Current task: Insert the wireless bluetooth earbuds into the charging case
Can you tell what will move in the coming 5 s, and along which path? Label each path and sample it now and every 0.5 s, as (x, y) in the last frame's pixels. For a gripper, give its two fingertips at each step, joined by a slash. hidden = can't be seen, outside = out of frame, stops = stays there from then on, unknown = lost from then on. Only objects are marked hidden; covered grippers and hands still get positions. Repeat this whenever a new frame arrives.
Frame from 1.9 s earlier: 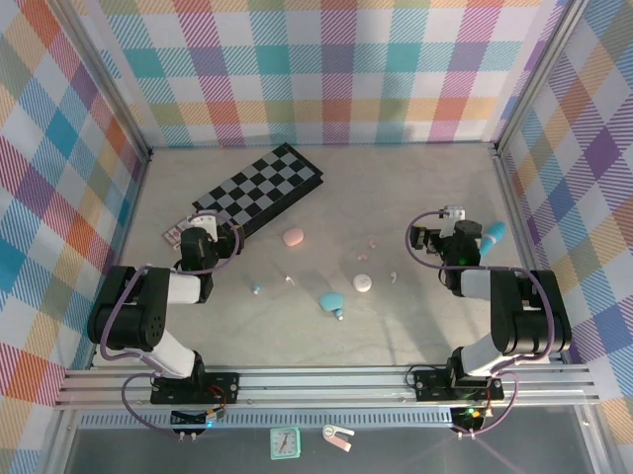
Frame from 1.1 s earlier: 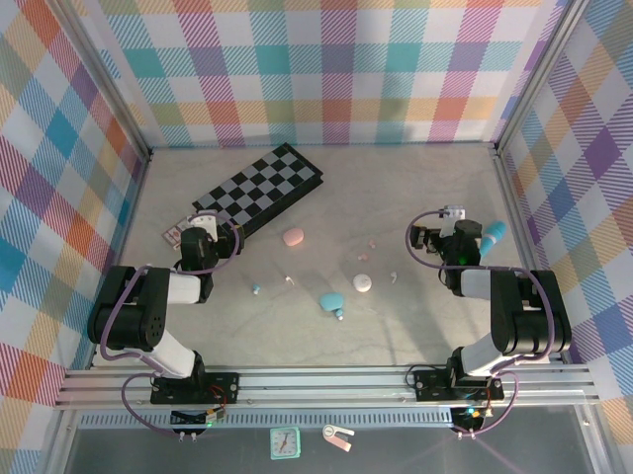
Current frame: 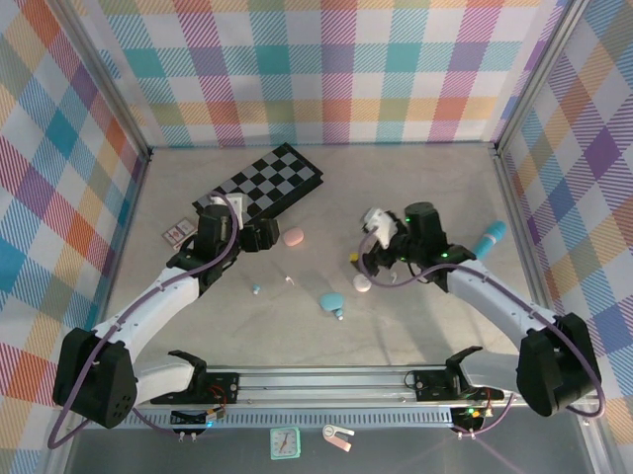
blue charging case: (331, 301) (331, 301) (331, 301) (331, 301) (331, 300) (332, 293) (333, 264) (332, 239) stops
robot's left gripper: (239, 225)/(272, 224) (236, 236)/(268, 230) (234, 237)/(266, 231) (233, 239)/(266, 233) (233, 239)/(266, 233) (233, 239)/(266, 233) (235, 224)/(268, 226) (294, 220)/(312, 247) (321, 229)/(327, 253) (327, 235)/(330, 253) (329, 235)/(331, 252)
robot's right gripper: (352, 256)/(371, 226) (337, 305)/(337, 281) (335, 308)/(334, 285) (334, 309)/(332, 290) (335, 309)/(333, 291) (335, 306)/(334, 293) (337, 283)/(338, 272) (337, 248)/(338, 236) stops

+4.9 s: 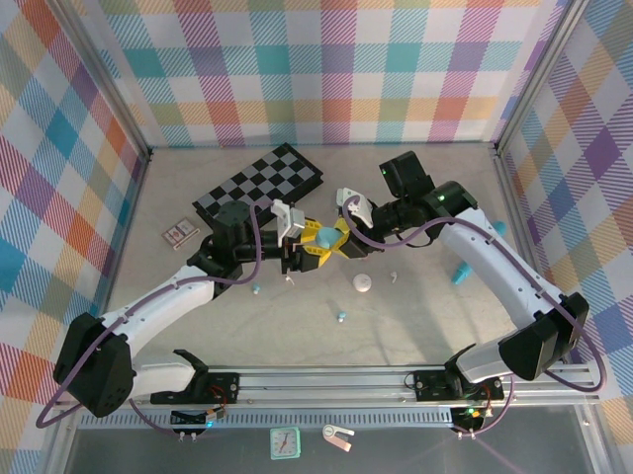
blue charging case: (328, 238) (329, 239) (331, 240) (332, 242) (334, 243) (334, 240) (334, 235) (329, 229) (315, 223) (301, 217) (290, 207)
robot's left gripper: (328, 235)/(331, 252) (329, 237)/(332, 254) (330, 240)/(332, 254) (331, 242)/(332, 252) (331, 243)/(332, 254) (331, 243)/(332, 253) (331, 239)/(332, 249) (332, 235)/(333, 246) (321, 232)/(323, 242) (299, 225)/(303, 235) (288, 212)/(291, 222)
robot's right gripper: (334, 248)/(334, 236) (335, 250)/(335, 238) (337, 252)/(337, 239) (338, 253)/(339, 237) (340, 251)/(341, 231) (344, 240)/(347, 219) (345, 224)/(354, 198) (346, 231)/(354, 201) (359, 224)/(383, 199) (368, 253)/(391, 258) (347, 303)/(367, 312)

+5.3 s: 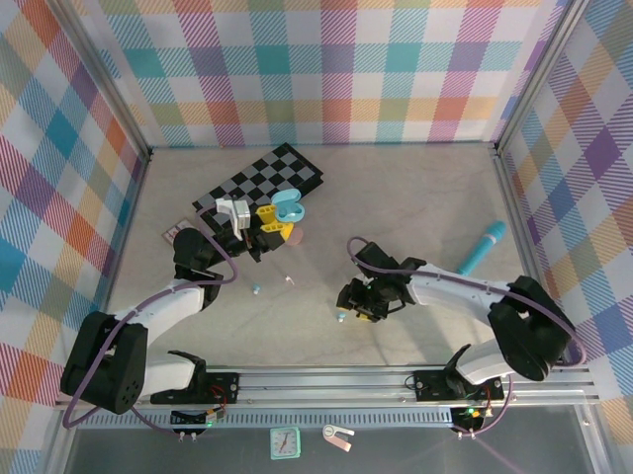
robot's right gripper: (341, 308)/(356, 315) (335, 311)/(346, 316) (331, 308)/(340, 312) (333, 312)/(341, 314) (338, 310)/(345, 311) (338, 309)/(350, 308) (336, 317)/(347, 317) (334, 317)/(341, 317) stops

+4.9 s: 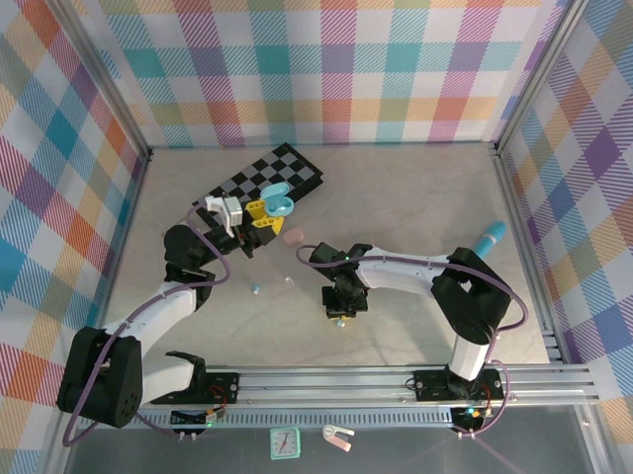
blue charging case: (277, 199) (277, 199) (277, 199) (277, 199) (276, 200) (275, 201) (278, 206) (286, 212) stops
blue earbud: (341, 323) (343, 326) (344, 328) (344, 328) (344, 316) (343, 305) (334, 261) (321, 236) (310, 219) (301, 218) (298, 215)
robot's left gripper: (276, 206)/(281, 215) (276, 206)/(281, 215) (276, 206)/(280, 215) (276, 206)/(280, 215) (275, 205)/(280, 215) (273, 206)/(278, 216) (277, 213)/(282, 223) (286, 217)/(290, 228) stops
robot's right gripper: (335, 317)/(340, 317) (335, 318)/(343, 318) (338, 322)/(346, 322) (336, 324)/(346, 324) (338, 324)/(343, 324) (339, 307)/(343, 307) (329, 249)/(332, 250) (318, 227)/(319, 228) (307, 213)/(308, 214) (300, 211)/(301, 212) (298, 205)/(300, 206)

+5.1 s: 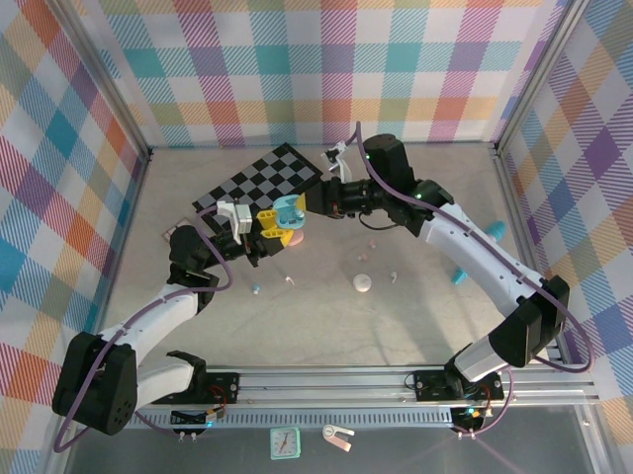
blue charging case: (289, 212) (290, 211) (290, 211) (290, 210) (290, 210) (290, 210) (282, 204) (271, 196) (249, 178) (232, 167) (230, 164)
blue earbud: (298, 214) (298, 217) (297, 217) (297, 217) (297, 217) (297, 218) (289, 211) (279, 202) (259, 181) (241, 170) (240, 167)
robot's left gripper: (289, 219)/(292, 229) (290, 218)/(293, 228) (290, 217)/(293, 228) (289, 216)/(292, 226) (289, 216)/(292, 226) (289, 217)/(293, 227) (280, 210)/(285, 220) (271, 203)/(276, 213) (250, 185)/(257, 194) (230, 174)/(238, 181) (230, 172)/(238, 179)
robot's right gripper: (298, 206)/(299, 207) (297, 209)/(300, 210) (296, 207)/(306, 209) (300, 208)/(308, 210) (296, 210)/(304, 212) (293, 208)/(301, 210) (319, 225)/(329, 223) (311, 249)/(325, 251) (262, 269)/(275, 269) (245, 281)/(258, 281) (247, 286)/(260, 285)

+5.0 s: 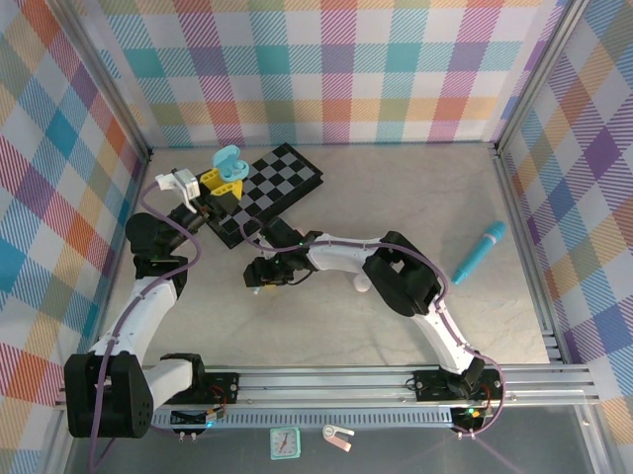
blue charging case: (230, 164) (232, 165) (232, 165) (233, 165) (237, 168) (258, 179) (286, 198) (295, 204) stops
blue earbud: (240, 167) (241, 168) (241, 168) (242, 168) (246, 171) (267, 185) (294, 204) (301, 212) stops
blue earbud: (255, 289) (255, 290) (254, 291) (256, 291) (273, 285) (314, 258) hidden hidden hidden hidden (291, 210)
robot's left gripper: (230, 172)/(238, 179) (232, 172)/(239, 180) (232, 173)/(239, 180) (232, 173)/(239, 180) (234, 175)/(242, 183) (259, 187)/(266, 196) (285, 204)/(291, 213) (293, 211)/(299, 220) stops
robot's right gripper: (247, 285)/(260, 285) (250, 286)/(258, 286) (249, 289)/(257, 289) (251, 289)/(255, 289) (269, 283)/(273, 283) (325, 245)/(330, 245) (335, 219)/(340, 219) (305, 208)/(310, 208) (292, 204)/(297, 203) (291, 209)/(297, 208) (296, 208)/(311, 204)

